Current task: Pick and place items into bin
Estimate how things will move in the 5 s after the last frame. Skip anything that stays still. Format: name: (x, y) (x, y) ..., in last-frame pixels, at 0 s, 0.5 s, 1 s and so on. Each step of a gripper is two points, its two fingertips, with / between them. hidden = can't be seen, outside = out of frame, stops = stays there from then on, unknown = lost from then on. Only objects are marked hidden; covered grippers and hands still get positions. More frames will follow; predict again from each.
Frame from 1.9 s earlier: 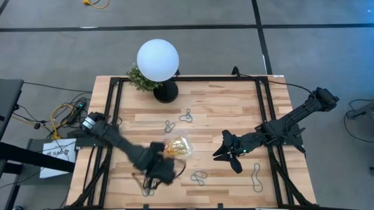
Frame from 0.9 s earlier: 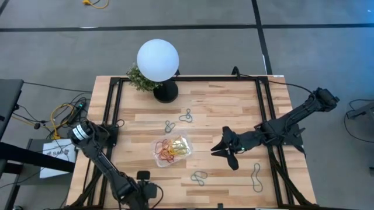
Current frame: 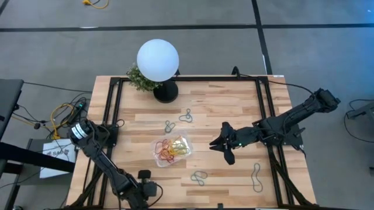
robot's left gripper: (149, 191)/(149, 192) (143, 183)/(143, 183) (160, 160)/(160, 160) (176, 144)/(176, 144) (178, 140)/(178, 140) (177, 139)/(177, 142) (169, 132)/(168, 136) (155, 113)/(155, 117) (157, 122)/(157, 126) (153, 122)/(153, 125) (153, 122)/(153, 125)
robot's right gripper: (209, 148)/(209, 145) (209, 148)/(209, 145) (209, 148)/(209, 145) (209, 148)/(209, 145) (209, 148)/(209, 145) (209, 148)/(209, 145) (208, 144)/(208, 141) (205, 137)/(206, 134) (202, 147)/(203, 142) (240, 162)/(245, 158) (255, 176)/(260, 173)

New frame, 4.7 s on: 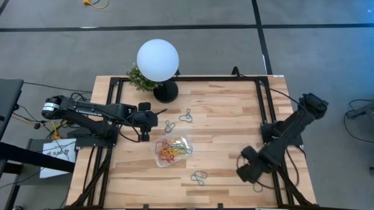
green rubber band: (257, 178) (257, 178) (257, 178) hidden (241, 180) hidden hidden hidden (208, 142) (179, 135) (178, 137)
robot's right gripper: (248, 170)/(253, 167) (257, 178)/(262, 174) (254, 180)/(258, 176) (250, 177)/(250, 177) (229, 173)/(229, 173) (244, 180)/(247, 175) (246, 183)/(248, 176) (240, 180)/(240, 179) (210, 144)/(210, 144) (183, 134)/(183, 134) (177, 139)/(177, 139)

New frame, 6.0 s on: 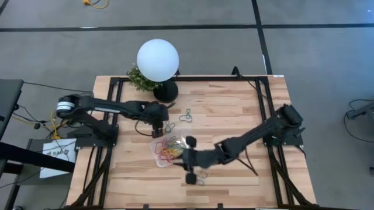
green rubber band: (169, 127) (169, 127) (171, 127) (178, 128) (176, 146) hidden hidden hidden (176, 143) stops
robot's left gripper: (162, 120)/(163, 123) (168, 124)/(168, 127) (169, 125)/(169, 125) (175, 125)/(175, 125) (175, 144)/(175, 144) (174, 141)/(174, 142) (177, 140)/(177, 144) (178, 135)/(178, 138) (168, 134)/(168, 138) (157, 137)/(156, 140) (134, 123)/(134, 126)
robot's right gripper: (172, 162)/(172, 158) (187, 178)/(187, 174) (190, 177)/(190, 173) (202, 177)/(203, 173) (204, 176)/(205, 172) (204, 175)/(205, 171) (200, 174)/(201, 171) (201, 179)/(201, 176) (203, 179)/(204, 172) (202, 174)/(204, 168) (203, 171)/(203, 170)

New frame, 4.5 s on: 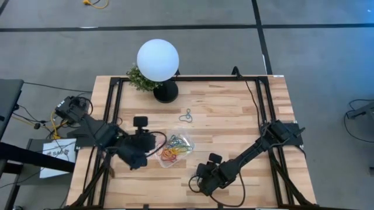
green rubber band: (199, 178) hidden hidden hidden hidden hidden hidden (180, 141) stops
robot's left gripper: (157, 137)/(156, 140) (134, 123)/(134, 126) (130, 118)/(131, 122) (133, 123)/(134, 126) (134, 124)/(135, 128) (134, 125)/(135, 128) (134, 125)/(135, 128) (134, 125)/(135, 127) (135, 118)/(137, 121) stops
robot's right gripper: (202, 174)/(204, 168) (203, 171)/(203, 170) (198, 161)/(198, 161) (185, 135)/(185, 135) (183, 128)/(183, 128) (184, 133)/(185, 131) (195, 130)/(196, 126) (203, 116)/(204, 113) (194, 112)/(195, 108) (194, 113)/(194, 110) (185, 111)/(186, 109)

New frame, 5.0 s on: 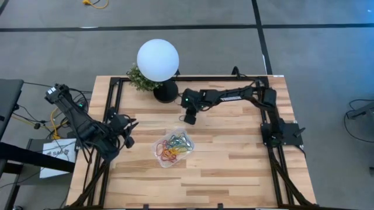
green rubber band: (186, 116) (186, 116) (186, 116) (188, 118) (181, 133) (177, 141) stops
robot's left gripper: (137, 119)/(139, 122) (139, 122)/(141, 125) (140, 123)/(141, 126) (140, 123)/(141, 126) (140, 123)/(141, 126) (140, 123)/(141, 126) (139, 129)/(141, 131) (130, 117)/(131, 120) (132, 128)/(133, 131) (134, 141)/(133, 145) (141, 136)/(140, 140)
robot's right gripper: (185, 111)/(186, 109) (189, 112)/(190, 109) (188, 116)/(188, 116) (187, 118)/(187, 118) (182, 143)/(182, 143) (185, 136)/(185, 134) (183, 134)/(183, 131) (201, 133)/(201, 129) (218, 133)/(217, 130) (221, 126)/(220, 123) (228, 121)/(228, 118)

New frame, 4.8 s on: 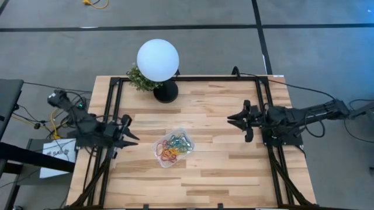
robot's left gripper: (140, 140)/(138, 144) (131, 133)/(130, 136) (139, 136)/(137, 139) (142, 134)/(141, 138) (144, 135)/(143, 139) stops
robot's right gripper: (227, 122)/(227, 119) (228, 123)/(228, 120) (235, 120)/(235, 117) (235, 119)/(235, 117) (232, 120)/(232, 118) stops

